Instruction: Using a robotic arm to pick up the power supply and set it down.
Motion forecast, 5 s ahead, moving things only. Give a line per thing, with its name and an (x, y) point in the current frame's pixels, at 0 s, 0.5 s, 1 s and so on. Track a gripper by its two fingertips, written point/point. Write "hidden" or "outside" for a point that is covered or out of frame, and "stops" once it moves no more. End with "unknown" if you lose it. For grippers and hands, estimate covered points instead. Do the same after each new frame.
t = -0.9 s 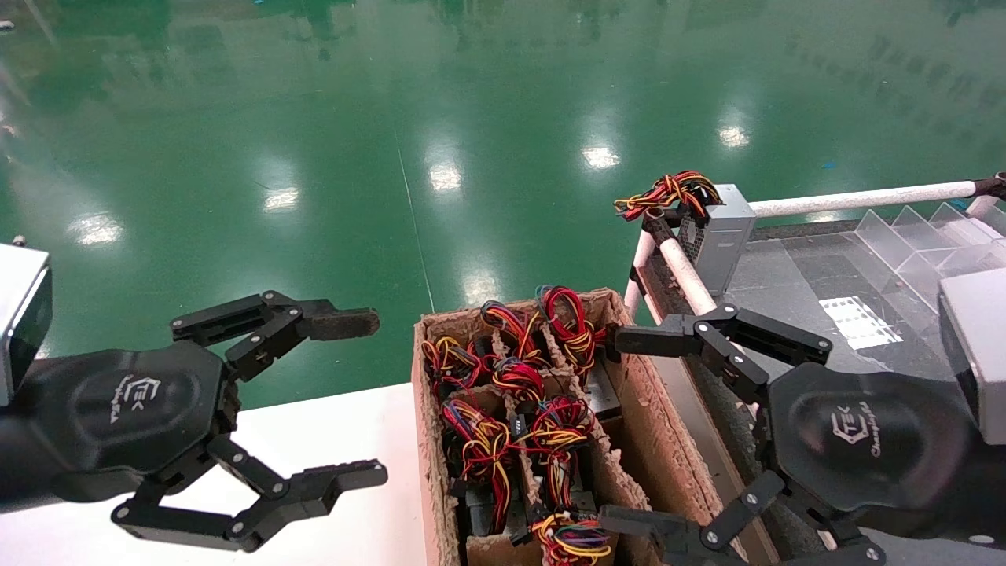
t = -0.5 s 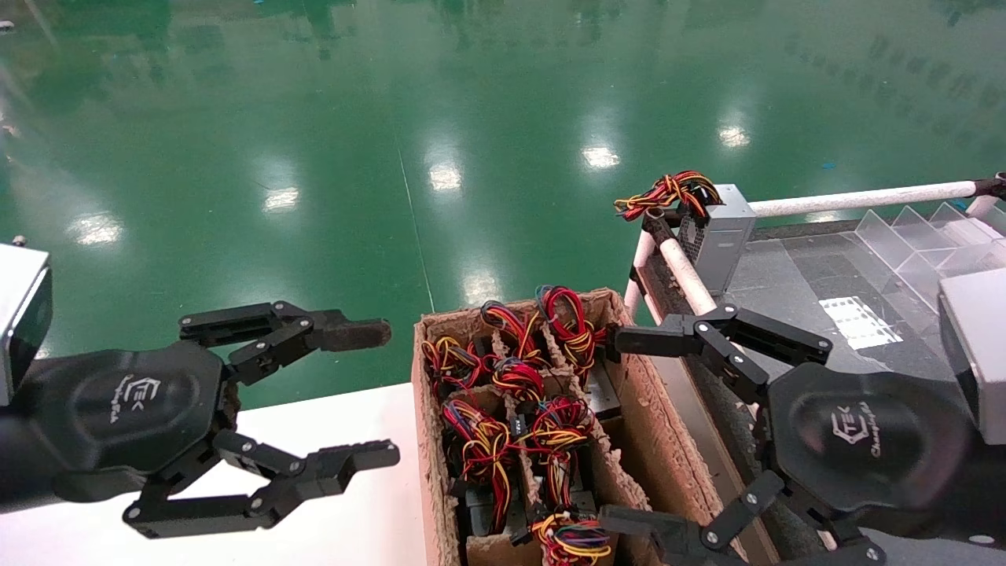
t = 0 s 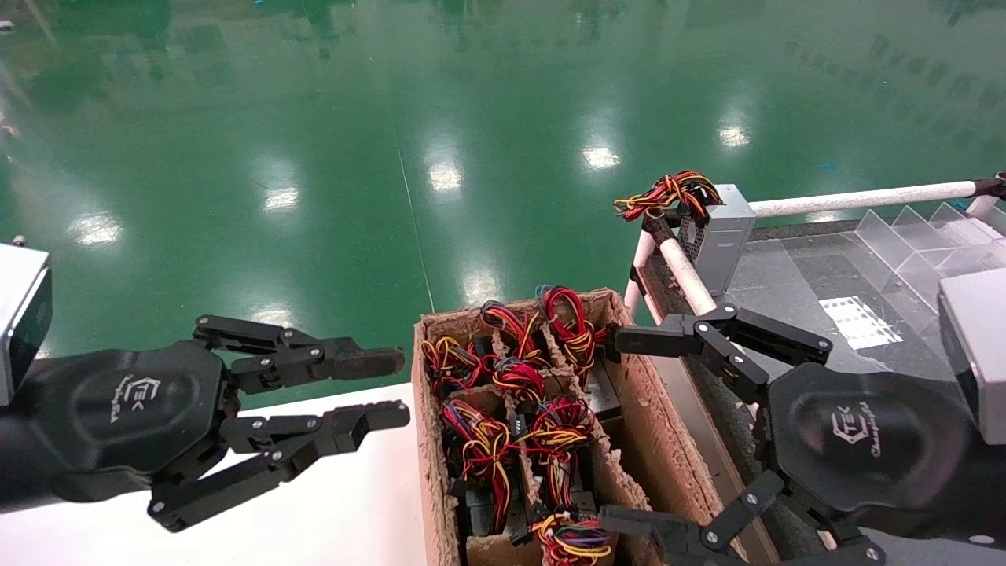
robot's left gripper: (385, 362)/(383, 299) (389, 338)/(389, 321) (389, 335)/(389, 323) (387, 354)/(386, 306) (374, 389)/(372, 280) (359, 411)/(359, 267) stops
robot's right gripper: (611, 520)/(616, 382) (611, 520)/(616, 382) (611, 520)/(616, 382) (621, 479)/(632, 361) (615, 421)/(634, 340) (585, 356)/(609, 299) (555, 331)/(582, 281) (545, 329)/(571, 282) (550, 331)/(572, 294) (551, 321)/(561, 304) (553, 304)/(556, 298)

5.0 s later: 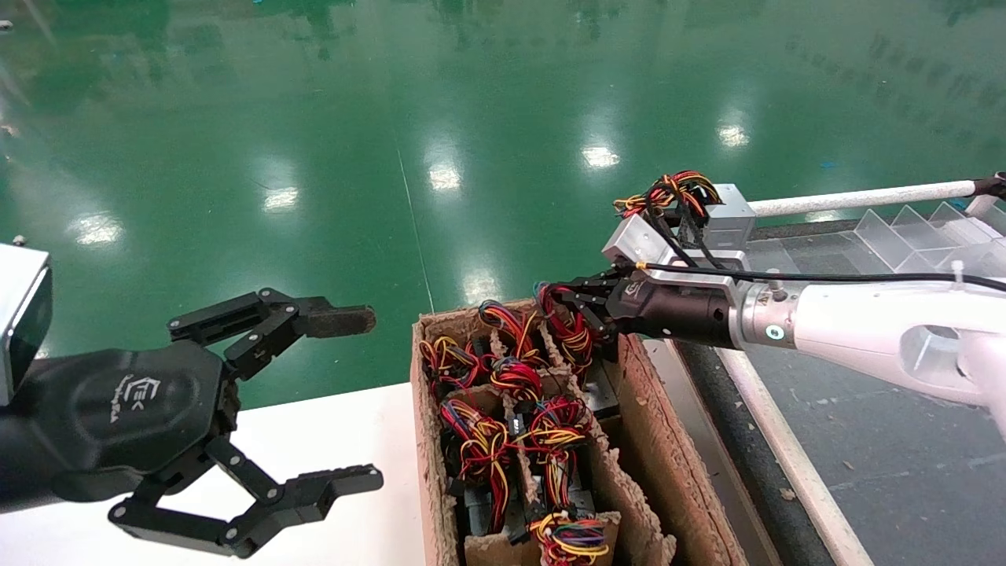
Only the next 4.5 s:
grey power supply with coloured cables: (591, 377) (612, 286) (632, 194) (767, 123) (878, 168) (851, 213) (771, 210) (761, 217) stops
robot's right gripper: (553, 304)/(556, 298) (572, 232)/(574, 229) (650, 60)/(653, 55) outside outside (884, 91)/(889, 88) (790, 99)/(794, 96) (777, 118)/(783, 114) (782, 138)/(800, 125) (766, 126)/(808, 97)

